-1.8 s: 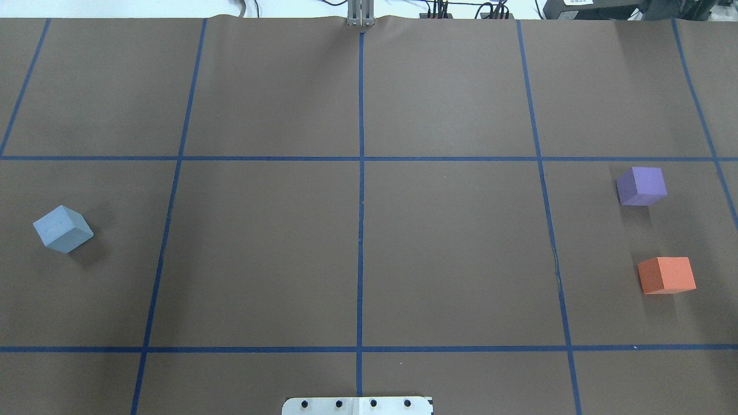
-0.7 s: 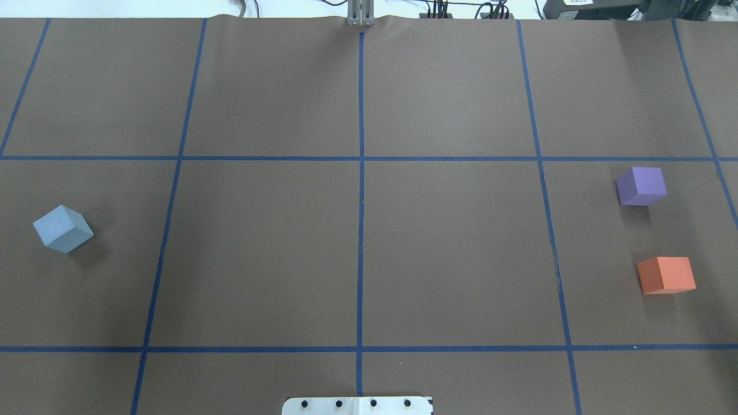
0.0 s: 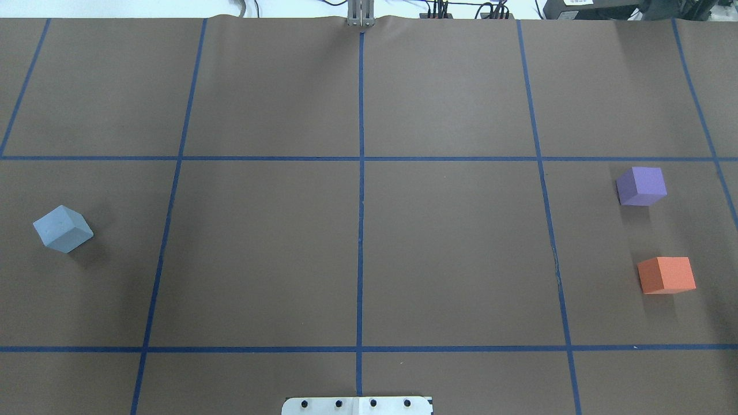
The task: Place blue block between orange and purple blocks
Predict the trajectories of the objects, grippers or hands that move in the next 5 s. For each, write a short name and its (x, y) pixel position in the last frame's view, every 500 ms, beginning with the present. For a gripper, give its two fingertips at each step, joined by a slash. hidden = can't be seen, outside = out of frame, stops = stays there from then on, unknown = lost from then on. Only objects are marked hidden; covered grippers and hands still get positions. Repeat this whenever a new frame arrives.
light blue block: (63, 229) (63, 229) (63, 229) (64, 230) (69, 231) (115, 219) (160, 207) (215, 199) (304, 209) (356, 218) (356, 220)
robot's left gripper: outside (15, 173)/(43, 198) (53, 206)/(78, 235) (56, 220)/(79, 249) (52, 225)/(74, 254) (60, 228)/(78, 249) (106, 211)/(127, 222) (211, 204)/(238, 207) (324, 215)/(350, 214) (343, 224)/(374, 223) (340, 209)/(384, 211)

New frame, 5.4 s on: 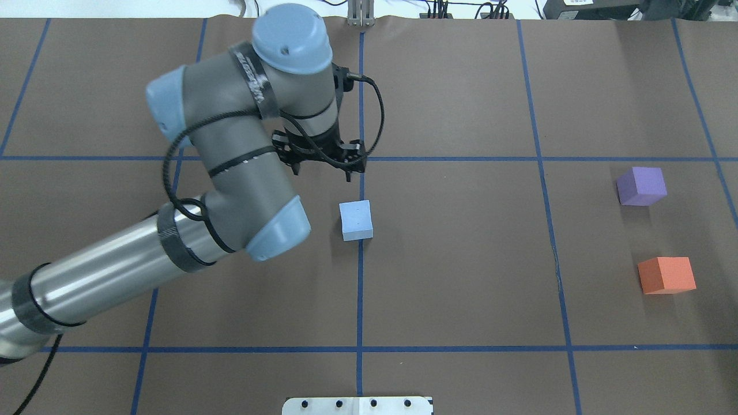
light blue block: (356, 220) (356, 220) (356, 220) (356, 220) (356, 220) (356, 220) (356, 220) (356, 220) (431, 204) (520, 185) (609, 166)
robot's left gripper: (300, 172)/(348, 179) (141, 98)/(193, 116) outside/(53, 108) outside outside outside outside outside outside outside outside
robot's right gripper: outside (669, 145)/(703, 145) (542, 132)/(581, 140) (427, 159)/(478, 164) (357, 197)/(407, 199) (336, 218)/(382, 216) (328, 223)/(371, 220) (333, 228)/(368, 225) (346, 209)/(373, 207) (452, 154)/(481, 153) (580, 167)/(609, 166)

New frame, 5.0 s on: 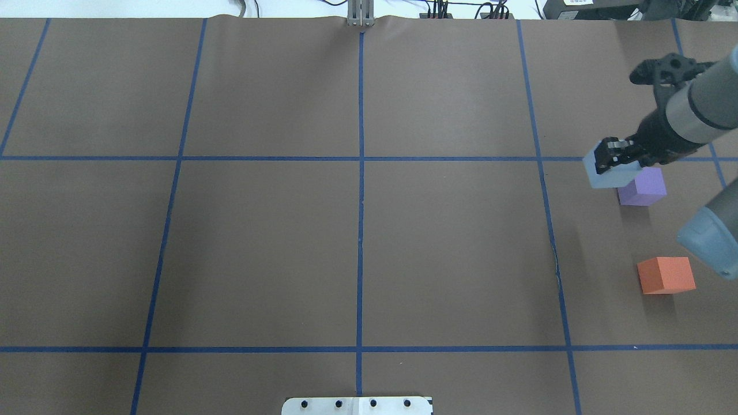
light blue block: (611, 166) (664, 201) (671, 215) (658, 221) (648, 226) stops
robot's right gripper: (582, 168)/(611, 167) (653, 210)/(680, 212) (645, 216)/(671, 219) (630, 226)/(655, 227) (622, 225)/(660, 224) (681, 200)/(722, 194) outside outside stops

